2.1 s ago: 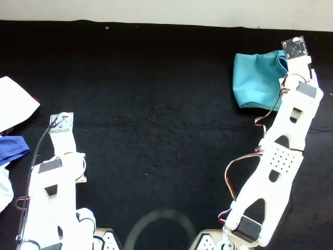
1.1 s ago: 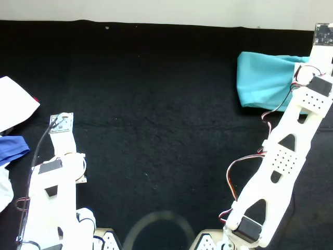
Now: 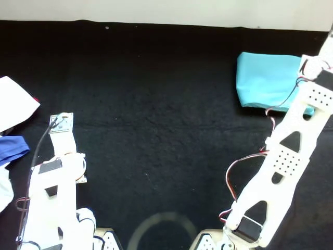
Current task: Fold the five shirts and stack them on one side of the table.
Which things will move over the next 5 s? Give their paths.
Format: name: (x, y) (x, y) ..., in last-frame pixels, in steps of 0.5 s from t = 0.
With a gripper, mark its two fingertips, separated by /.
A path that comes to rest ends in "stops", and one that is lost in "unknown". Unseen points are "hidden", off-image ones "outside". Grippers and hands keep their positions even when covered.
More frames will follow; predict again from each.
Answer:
blue shirt with white print: (9, 149) (9, 149) (10, 149) (10, 149) (12, 150) (13, 140) (109, 137) (135, 144) (136, 149) (136, 149) (141, 147)
left gripper: (73, 174)/(67, 174) outside outside outside outside (7, 129)/(2, 125) (101, 124)/(95, 120) (112, 119)/(98, 113) (76, 132)/(57, 127) (22, 164)/(5, 162) outside
right gripper: (302, 72)/(315, 76) (290, 65)/(306, 69) (272, 82)/(290, 84) (250, 115)/(268, 115) (246, 122)/(263, 121) (240, 134)/(257, 133) (235, 139)/(251, 138) (232, 140)/(247, 139) (205, 144)/(220, 140) (145, 155)/(159, 145) (115, 163)/(124, 152)

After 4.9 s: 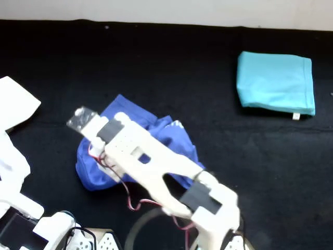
blue shirt with white print: (136, 149) (161, 137) (185, 125) (185, 125) (186, 125) (186, 125) (186, 120) (176, 109) (161, 97) (160, 92) (173, 93)
left gripper: outside outside (25, 162)/(6, 160) (31, 162)/(11, 160) (37, 162)/(17, 160) (38, 162)/(18, 160) (43, 167)/(21, 164) (44, 168)/(22, 165) (56, 164)/(35, 160) (101, 159)/(82, 153) (170, 160)/(153, 154)
right gripper: (106, 170)/(116, 158) (152, 134)/(159, 128) (198, 99)/(203, 98) (176, 114)/(186, 110) (155, 128)/(168, 122) (153, 142)/(162, 136) (159, 111)/(165, 108) (155, 70)/(161, 67) (151, 42)/(158, 39) (174, 30)/(180, 28) (212, 34)/(220, 34)

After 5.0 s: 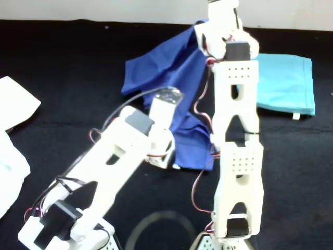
blue shirt with white print: (173, 93) (176, 101) (176, 101) (176, 101) (175, 100) (174, 99) (168, 99) (145, 109) (130, 116) (132, 117) (141, 110)
left gripper: (170, 160)/(153, 154) (177, 160)/(161, 155) (199, 162)/(184, 155) (204, 159)/(193, 154) (194, 158)/(188, 154) (184, 152)/(178, 149) (162, 150)/(157, 147) (96, 163)/(91, 158) (61, 172)/(56, 167) (60, 168)/(55, 163) (62, 143)/(57, 139)
right gripper: (212, 34)/(220, 34) (232, 50)/(249, 49) (265, 52)/(283, 54) (301, 62)/(318, 67) (309, 69)/(325, 75) (305, 67)/(321, 73) (287, 67)/(302, 72) (212, 72)/(228, 71) (144, 98)/(158, 92) (140, 113)/(148, 108) (173, 95)/(179, 93)

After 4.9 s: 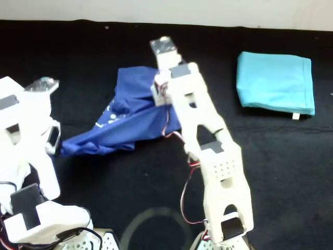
blue shirt with white print: (138, 115) (153, 92) (171, 101) (179, 118) (177, 128) (175, 138) (175, 140) (175, 136) (176, 133) (179, 136) (182, 138)
left gripper: (59, 153)/(55, 148) (73, 105)/(69, 100) (92, 100)/(88, 95) (105, 126)/(98, 119) (109, 153)/(100, 143) (114, 181)/(101, 168) (121, 191)/(110, 179) (115, 166)/(109, 161) (109, 150)/(103, 144) (120, 167)/(112, 156) (132, 183)/(121, 168)
right gripper: (166, 101)/(172, 99) (199, 69)/(205, 68) (224, 72)/(230, 72) (231, 98)/(237, 98) (232, 121)/(238, 122) (232, 145)/(238, 146) (232, 150)/(238, 151) (232, 143)/(238, 143) (234, 134)/(240, 135) (240, 140)/(246, 140) (246, 145)/(252, 146)

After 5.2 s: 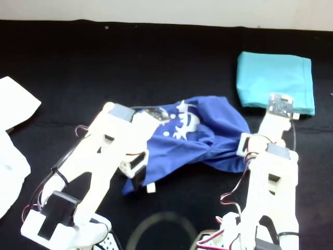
blue shirt with white print: (183, 140) (187, 140) (191, 141) (194, 142) (194, 142) (194, 142) (192, 141) (183, 138) (174, 135) (167, 137) (162, 138)
left gripper: (137, 190)/(125, 173) (145, 194)/(133, 178) (152, 199)/(140, 183) (158, 201)/(147, 188) (157, 198)/(148, 188) (156, 195)/(149, 188) (151, 189)/(145, 185) (129, 172)/(123, 167) (107, 154)/(101, 150) (93, 153)/(88, 149) (89, 165)/(84, 160)
right gripper: (249, 147)/(254, 148) (255, 146)/(261, 148) (262, 146)/(268, 148) (267, 146)/(273, 147) (267, 146)/(273, 147) (267, 146)/(273, 147) (265, 146)/(270, 147) (251, 146)/(257, 147) (238, 146)/(244, 146) (228, 155)/(238, 154) (222, 157)/(236, 154)

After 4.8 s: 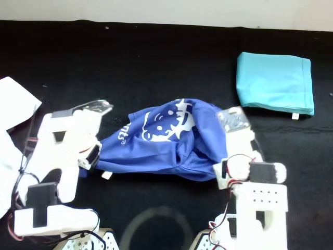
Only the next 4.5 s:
blue shirt with white print: (164, 143) (158, 131) (153, 119) (147, 99) (152, 118) (152, 119) (152, 118) (152, 117) (152, 118) (155, 133)
left gripper: (93, 168)/(87, 163) (84, 160)/(79, 155) (75, 152)/(70, 148) (63, 131)/(59, 127) (74, 162)/(69, 158) stops
right gripper: (225, 170)/(240, 167) (217, 137)/(229, 135) (209, 105)/(217, 104) (204, 76)/(210, 76) (213, 83)/(228, 82) (160, 105)/(174, 100) (165, 102)/(175, 98) (170, 99)/(175, 97) (183, 108)/(188, 106) (194, 154)/(200, 152)

